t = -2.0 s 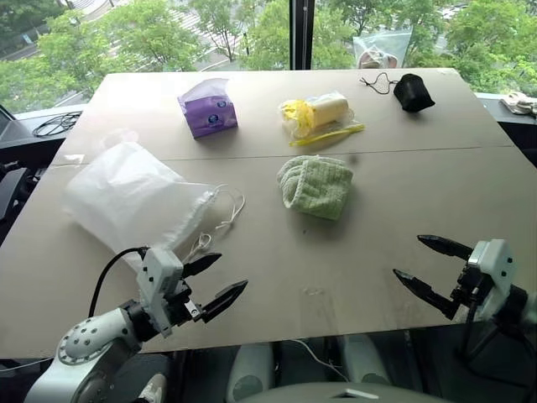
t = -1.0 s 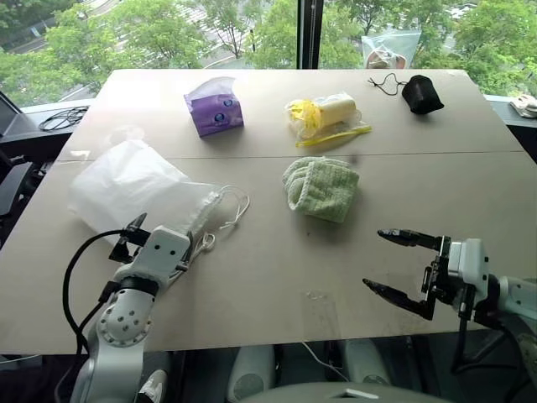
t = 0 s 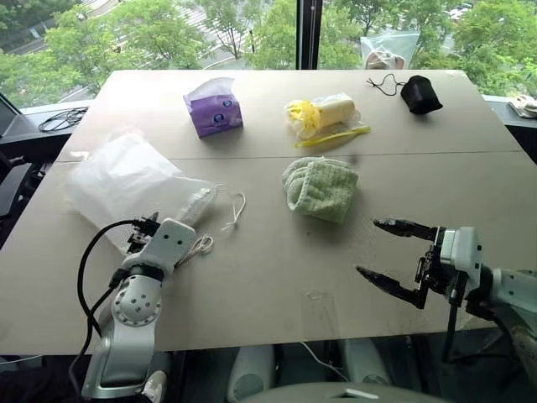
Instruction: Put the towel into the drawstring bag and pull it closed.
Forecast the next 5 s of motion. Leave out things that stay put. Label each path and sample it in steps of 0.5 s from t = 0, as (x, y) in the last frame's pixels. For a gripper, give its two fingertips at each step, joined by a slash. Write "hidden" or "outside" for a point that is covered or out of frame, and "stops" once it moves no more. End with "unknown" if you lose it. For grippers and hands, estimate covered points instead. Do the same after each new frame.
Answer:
white drawstring bag: (137, 190) (134, 175) (162, 173) (170, 175) (187, 172) (204, 168) (206, 168) (203, 168) (205, 170) (213, 172) (199, 161)
green towel: (321, 188) (319, 188) (305, 185) (294, 196) (295, 215) (311, 228) (314, 241) (301, 238) (279, 234) (258, 227) (255, 214)
left gripper: (158, 213)/(169, 220) (159, 190)/(163, 192) (182, 176)/(186, 180) (196, 180)/(199, 183) (208, 184)/(211, 187) (213, 184)/(216, 187) (216, 186)/(218, 190) (214, 186)/(216, 189) (222, 192)/(224, 196) (231, 201)/(233, 205) (240, 206)/(242, 209)
right gripper: (373, 222)/(356, 268) (362, 186)/(337, 206) (319, 181)/(307, 196) (312, 199)/(305, 205) (319, 210)/(313, 219) (337, 224)/(333, 234) (347, 204)/(331, 237) (323, 217)/(307, 239) (294, 216)/(281, 235) (266, 214)/(259, 227) (258, 209)/(254, 216)

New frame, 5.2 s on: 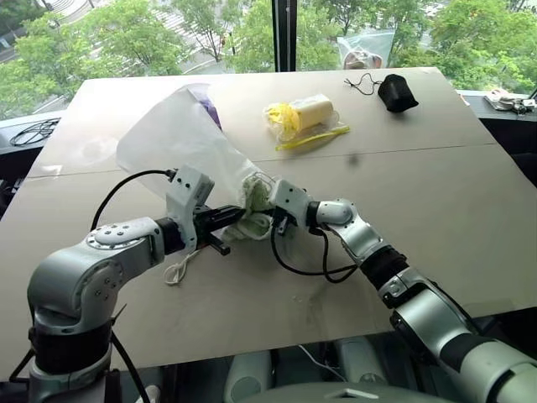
white drawstring bag: (192, 155) (200, 151) (208, 147) (233, 181) (241, 197) (280, 200) (289, 196) (288, 195) (296, 195) (308, 195) (312, 191)
green towel: (256, 209) (262, 197) (268, 185) (254, 191) (258, 210) (288, 209) (293, 206) (295, 205) (300, 206) (308, 206) (310, 201)
left gripper: (243, 207)/(246, 211) (251, 205)/(254, 208) (260, 204)/(263, 207) (283, 214)/(285, 218) (276, 193)/(278, 196) (265, 169)/(267, 172) (272, 189)/(273, 192) (271, 196)/(272, 199) (268, 193)/(269, 196) (274, 185)/(274, 187) (276, 181)/(277, 184)
right gripper: (257, 207)/(253, 212) (264, 196)/(261, 201) (271, 183)/(268, 187) (266, 189)/(264, 194) (268, 199)/(265, 205) (307, 196)/(303, 205) (319, 194)/(310, 209) (324, 193)/(313, 211) (330, 193)/(319, 211) (346, 195)/(334, 212) (369, 202)/(349, 218)

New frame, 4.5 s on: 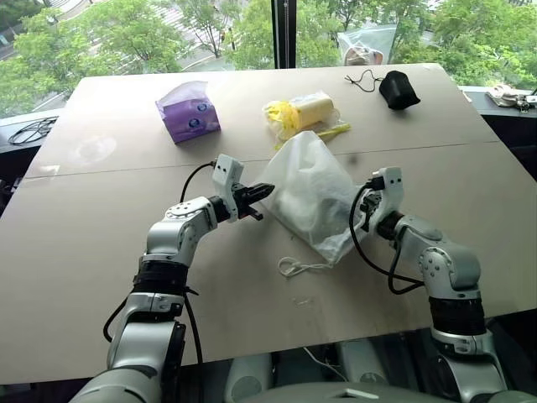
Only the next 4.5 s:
white drawstring bag: (308, 195) (312, 191) (315, 187) (286, 187) (288, 188) (291, 184) (301, 148) (315, 121) (324, 162) (324, 217)
green towel: (308, 206) (310, 201) (311, 196) (286, 193) (290, 193) (293, 189) (304, 167) (318, 149) (323, 172) (325, 210)
left gripper: (274, 185)/(274, 187) (276, 181)/(277, 184) (279, 178)/(280, 181) (239, 181)/(241, 185) (247, 222)/(255, 233) (254, 224)/(259, 233) (178, 142)/(182, 145) (138, 87)/(142, 88) (212, 147)/(221, 153) (236, 217)/(256, 232)
right gripper: (346, 195)/(334, 212) (369, 202)/(349, 218) (393, 209)/(365, 225) (379, 200)/(355, 221) (358, 207)/(347, 221) (357, 201)/(353, 206) (423, 118)/(422, 123) (471, 79)/(471, 85) (427, 164)/(422, 175) (404, 218)/(384, 248)

